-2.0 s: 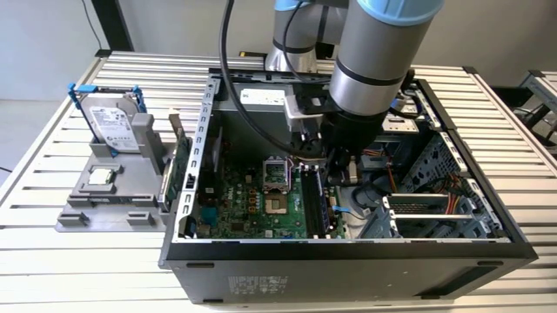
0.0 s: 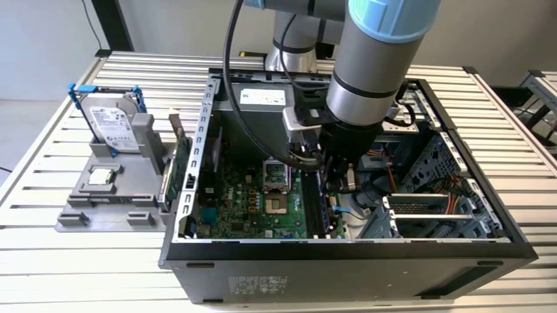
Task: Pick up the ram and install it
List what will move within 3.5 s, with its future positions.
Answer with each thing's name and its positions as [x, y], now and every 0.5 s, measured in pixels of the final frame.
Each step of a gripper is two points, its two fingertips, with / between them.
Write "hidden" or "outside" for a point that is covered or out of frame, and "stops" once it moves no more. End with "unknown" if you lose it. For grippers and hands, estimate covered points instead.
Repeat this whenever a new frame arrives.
gripper: [326, 189]/[326, 189] [326, 192]/[326, 192] [325, 195]/[325, 195] [324, 197]/[324, 197] [324, 197]/[324, 197] [326, 190]/[326, 190] [329, 182]/[329, 182] [332, 174]/[332, 174]

